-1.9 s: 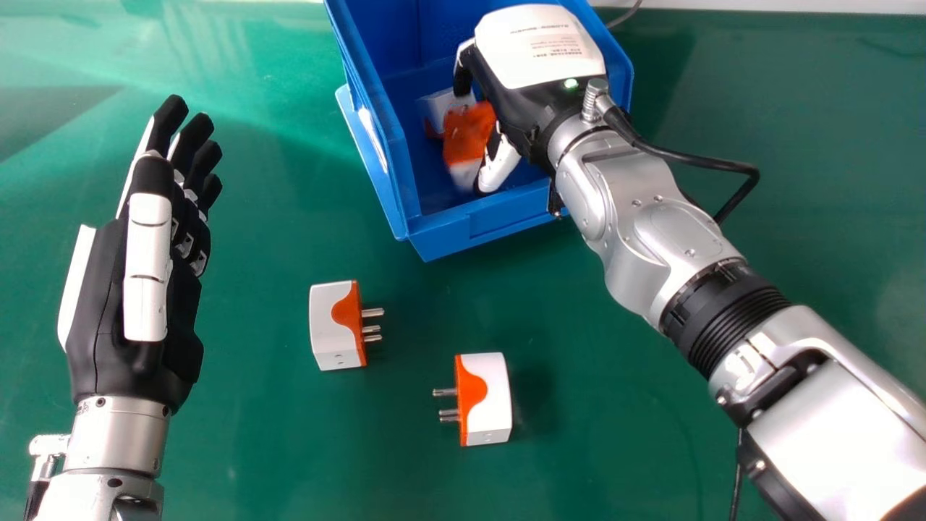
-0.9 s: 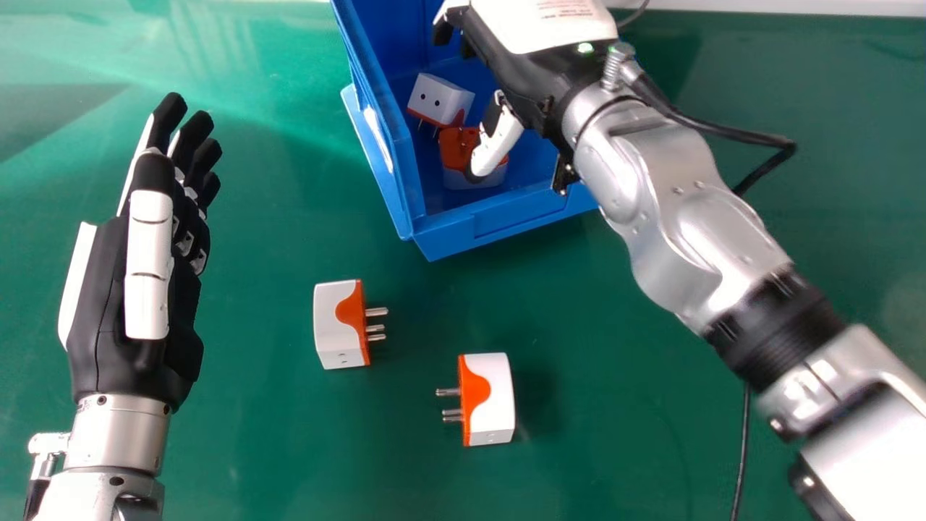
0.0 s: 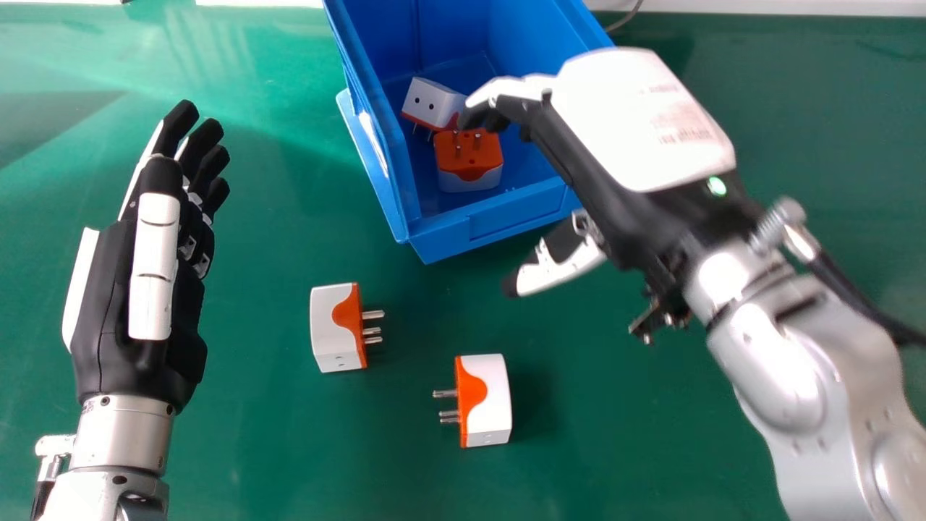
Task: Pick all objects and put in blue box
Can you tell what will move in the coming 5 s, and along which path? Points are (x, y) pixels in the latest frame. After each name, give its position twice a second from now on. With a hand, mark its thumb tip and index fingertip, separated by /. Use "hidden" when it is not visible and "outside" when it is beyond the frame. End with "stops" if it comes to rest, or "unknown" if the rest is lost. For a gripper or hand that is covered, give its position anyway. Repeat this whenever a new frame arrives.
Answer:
white and orange plug adapter: (479, 401) (479, 401) (479, 401) (479, 401) (479, 401) (479, 401) (479, 401) (479, 401) (479, 407) (478, 417) (477, 423)
right robot hand: (511, 287)/(463, 122) (512, 369)/(475, 194) (507, 437)/(471, 266) (505, 483)/(469, 319) (506, 485)/(472, 333) (501, 479)/(472, 334) (499, 469)/(469, 330) (502, 475)/(467, 343) (508, 467)/(480, 354) (513, 461)/(488, 368) (514, 458)/(491, 374)

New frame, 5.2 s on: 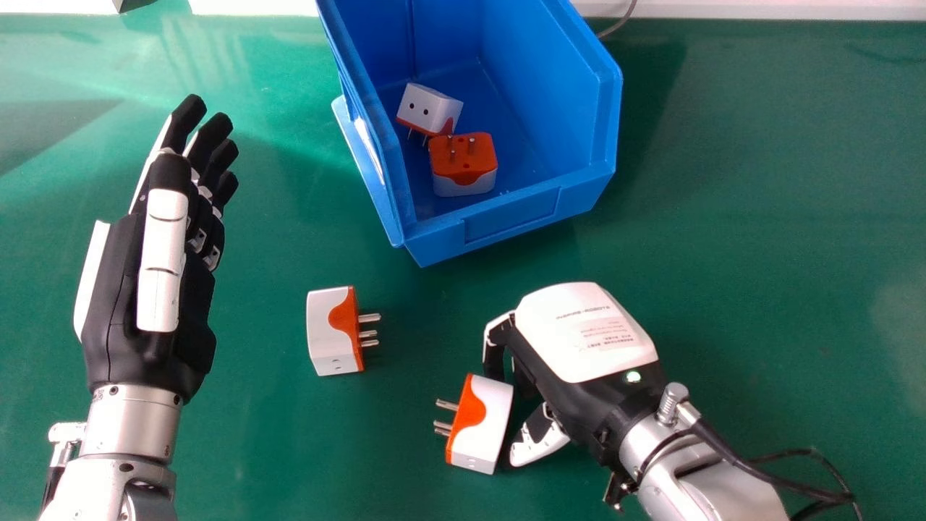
white and orange plug adapter: (477, 423) (477, 423) (477, 423) (477, 423) (477, 423) (479, 433) (479, 437) (475, 439) (472, 443) (475, 439) (480, 431)
right robot hand: (514, 457)/(492, 373) (518, 467)/(492, 352) (514, 476)/(482, 333) (497, 499)/(471, 357) (487, 505)/(461, 364) (491, 501)/(468, 379) (498, 496)/(473, 387) (499, 486)/(474, 394) (501, 483)/(469, 399) (501, 476)/(473, 391) (505, 462)/(482, 384)

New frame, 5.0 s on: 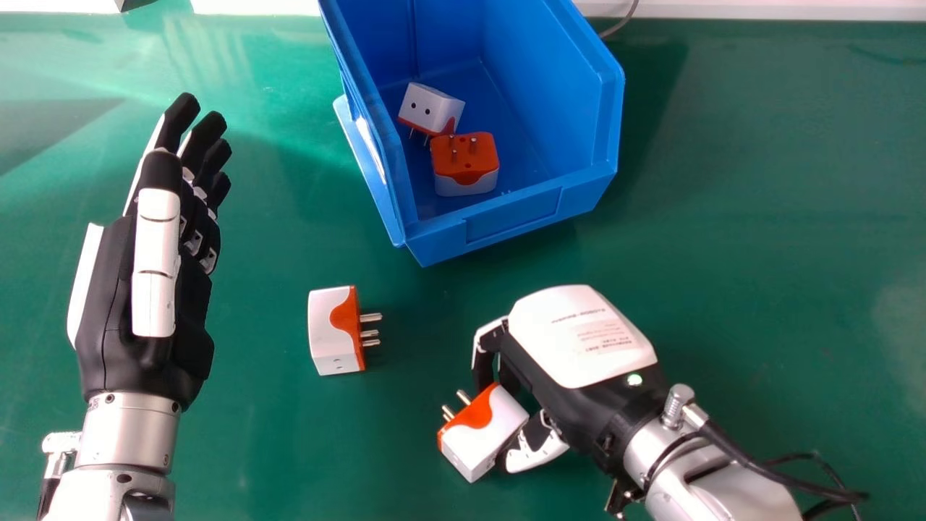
white and orange plug adapter: (480, 431) (479, 431) (478, 430) (477, 430) (477, 430) (477, 430) (477, 430) (484, 424) (493, 416) (502, 408) (503, 407)
right robot hand: (505, 462)/(482, 384) (499, 458)/(479, 379) (493, 454)/(477, 374) (490, 454)/(471, 375) (487, 456)/(466, 377) (485, 456)/(462, 379) (485, 458)/(460, 383) (488, 472)/(456, 368) (492, 487)/(451, 348) (495, 503)/(445, 328) (499, 501)/(448, 325)

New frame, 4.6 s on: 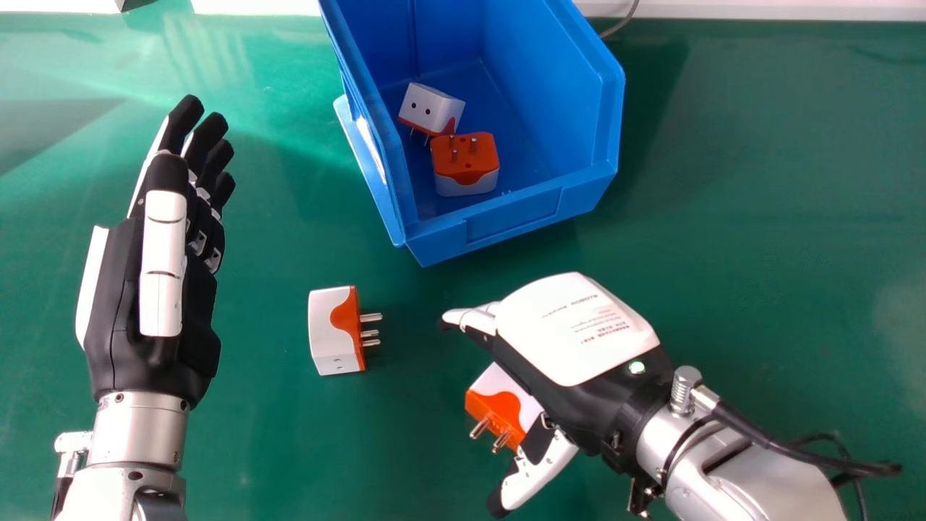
white and orange plug adapter: (503, 407) (503, 407) (503, 407) (503, 407) (503, 407) (501, 407) (503, 404) (503, 387) (500, 363) (501, 337) (510, 256)
left robot hand: (168, 159)/(191, 101) (168, 159)/(191, 101) (168, 158)/(191, 100) (164, 154)/(188, 95) (161, 151)/(186, 91) (161, 151)/(188, 91) (165, 155)/(191, 95) (163, 158)/(188, 98) (159, 168)/(182, 109) (157, 180)/(176, 122) (162, 185)/(179, 126)
right robot hand: (496, 507)/(444, 324) (500, 499)/(449, 325) (504, 492)/(453, 325) (517, 488)/(464, 337) (525, 483)/(472, 352) (517, 475)/(471, 366) (519, 468)/(479, 368) (515, 454)/(480, 349) (509, 436)/(474, 322) (505, 416)/(467, 293) (511, 337)/(476, 208)

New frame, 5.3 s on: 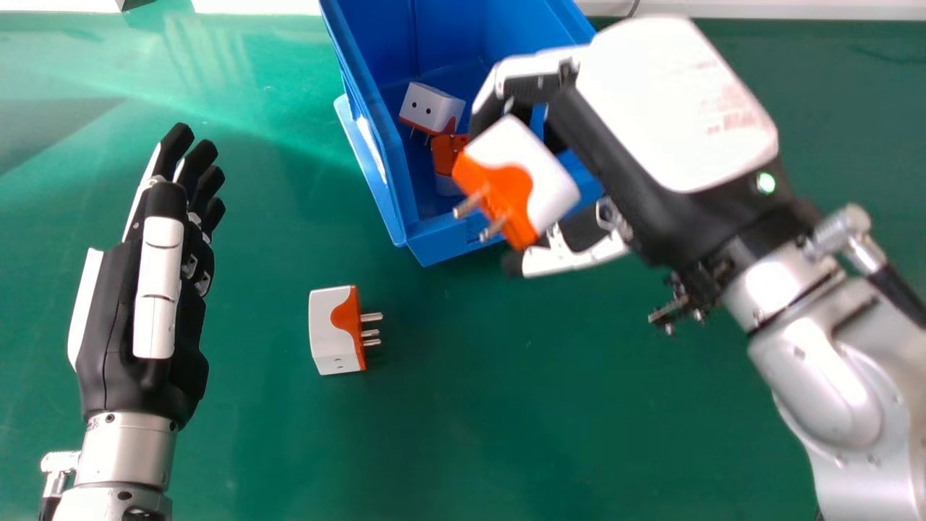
white and orange plug adapter: (464, 164) (467, 160) (470, 157) (469, 156) (469, 156) (470, 155) (468, 148) (467, 142) stops
white and orange plug adapter: (514, 182) (500, 104) (485, 76) (482, 94) (484, 125) (494, 128) (504, 140) (515, 152) (521, 159) stops
left robot hand: (166, 188)/(182, 129) (177, 171)/(197, 111) (184, 155)/(208, 96) (186, 146)/(211, 87) (186, 141)/(210, 82) (190, 138)/(216, 78) (190, 139)/(217, 80) (190, 141)/(218, 82) (191, 146)/(220, 86) (193, 153)/(223, 93) (191, 153)/(223, 95)
right robot hand: (512, 265)/(479, 127) (498, 182)/(475, 51) (482, 147)/(466, 25) (484, 158)/(467, 47) (492, 182)/(470, 82) (498, 182)/(480, 77) (498, 182)/(477, 59) (499, 182)/(474, 40) (497, 183)/(471, 25) (494, 185)/(470, 13) (495, 200)/(471, 11)

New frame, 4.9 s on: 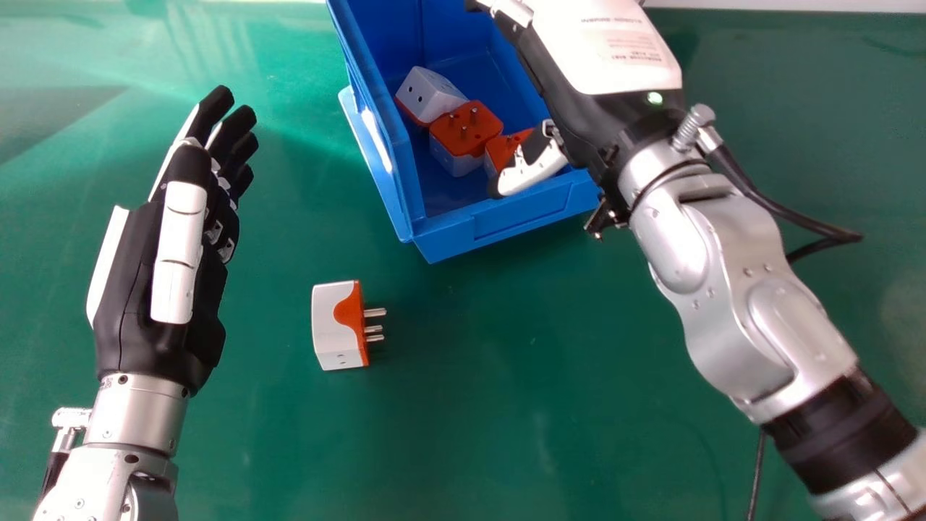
left robot hand: (191, 151)/(223, 93) (190, 162)/(221, 104) (176, 172)/(205, 114) (160, 183)/(179, 125) (143, 194)/(152, 136) (140, 190)/(149, 133) (136, 186)/(146, 130) (135, 180)/(146, 125) (142, 170)/(159, 116) (153, 166)/(171, 113) (152, 162)/(172, 110)
right robot hand: (495, 188)/(470, 3) (493, 249)/(476, 42) (477, 368)/(456, 137) (443, 442)/(398, 229) (409, 517)/(340, 321) (378, 490)/(327, 293) (347, 463)/(314, 264) (324, 440)/(303, 246) (330, 430)/(301, 270) (334, 417)/(302, 270) (333, 409)/(307, 268)

